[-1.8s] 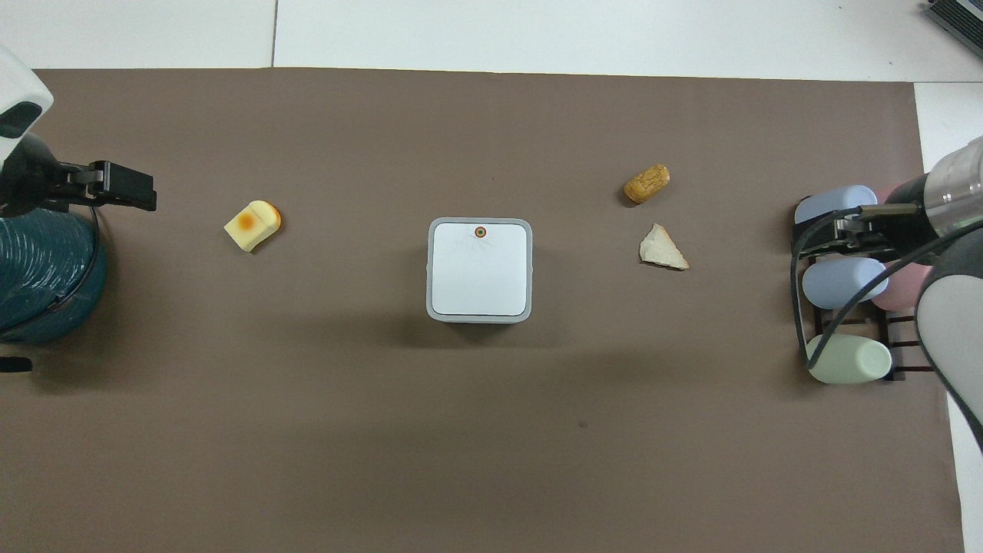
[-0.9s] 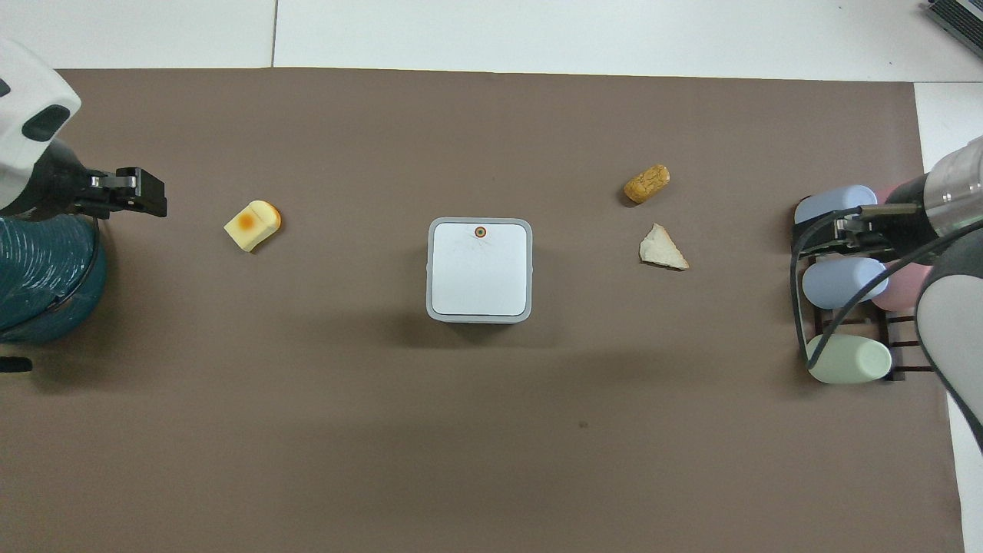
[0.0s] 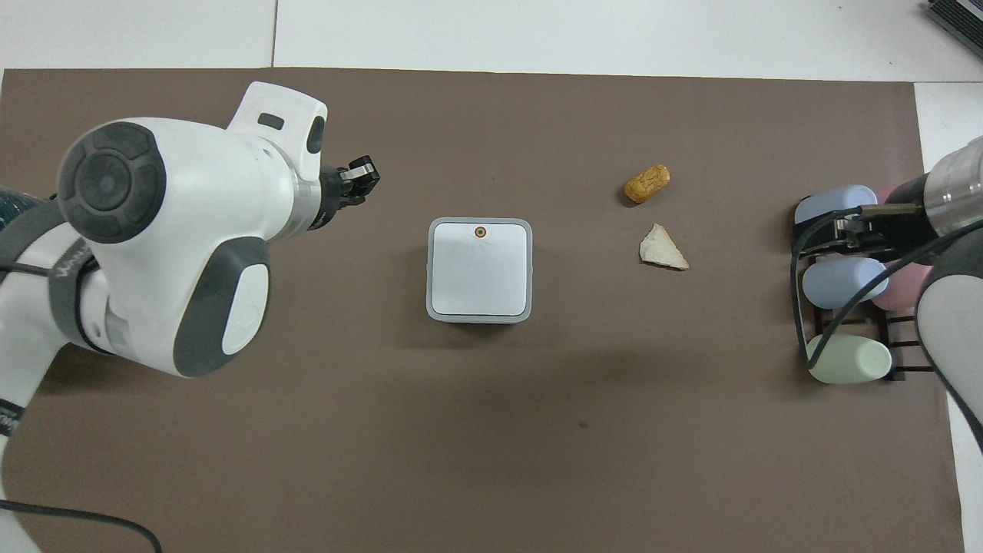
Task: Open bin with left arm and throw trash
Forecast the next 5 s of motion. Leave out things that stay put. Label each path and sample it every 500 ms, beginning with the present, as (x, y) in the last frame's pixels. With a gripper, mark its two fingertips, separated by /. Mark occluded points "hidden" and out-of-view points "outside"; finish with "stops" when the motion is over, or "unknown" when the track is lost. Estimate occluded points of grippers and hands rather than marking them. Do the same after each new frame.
white bin lid: (479, 269) (479, 269) (479, 269) (479, 269) (479, 269) (479, 283) (479, 304) stops
brown fried nugget: (647, 183) (647, 183) (647, 183) (647, 183) (647, 183) (647, 183) (649, 173) (636, 156) (539, 200) hidden (475, 273)
robot's left gripper: (359, 192)/(358, 192) (429, 207)/(428, 207) (461, 228)/(460, 228) (471, 242)/(471, 243) (473, 243)/(472, 244) (419, 223)/(418, 223) (298, 191)/(297, 191) (267, 191)/(248, 191) (264, 198)/(214, 183) (265, 222)/(220, 201) (268, 234)/(245, 223)
robot's right gripper: (879, 253)/(799, 250) (877, 250)/(797, 248) (803, 209)/(732, 206) (717, 189)/(655, 183) (687, 189)/(633, 179) (679, 191)/(629, 179) (662, 184)/(640, 178) (651, 158)/(626, 153) (553, 199)/(526, 198) (511, 245)/(484, 243) (537, 246)/(475, 238)

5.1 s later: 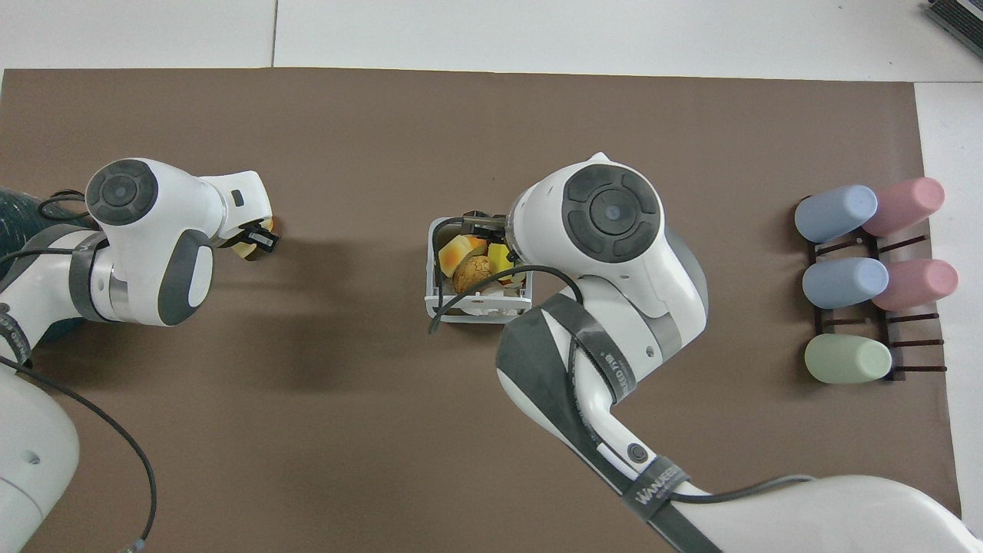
yellow bread chunk: (252, 235) (257, 209) (353, 205) (426, 238) (455, 263) (448, 269) stops
white triangular bread piece: hidden (662, 249) (662, 249) (662, 248) (662, 247) (665, 232) (627, 215) (547, 228) (494, 254) stops
robot's left gripper: (263, 233)/(248, 226) (251, 205)/(245, 204) (394, 201)/(388, 202) (464, 231)/(458, 233) (484, 236)/(446, 248) (438, 214)/(384, 236) (262, 198)/(200, 221) (130, 233)/(44, 242) (129, 215)/(39, 221) (130, 211)/(40, 217) (140, 210)/(53, 216)
robot's right gripper: (549, 239)/(486, 229) (643, 212)/(582, 209) (676, 225)/(620, 234) (686, 235)/(637, 245) (670, 244)/(638, 250) (667, 236)/(648, 240) (625, 208)/(614, 208) (537, 223)/(526, 220) (503, 247)/(488, 241) (527, 249)/(472, 229) (571, 216)/(512, 192)

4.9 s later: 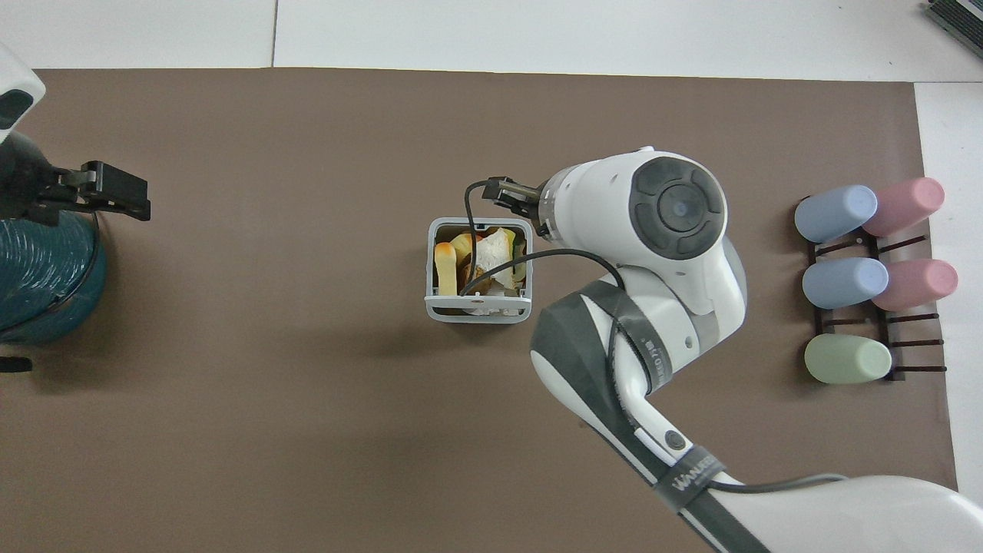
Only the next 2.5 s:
robot's right gripper: (558, 225)/(499, 201) (702, 189)/(635, 169) (860, 221)/(781, 207) (939, 239)/(852, 230) (931, 245)/(844, 238) (906, 247)/(823, 239)

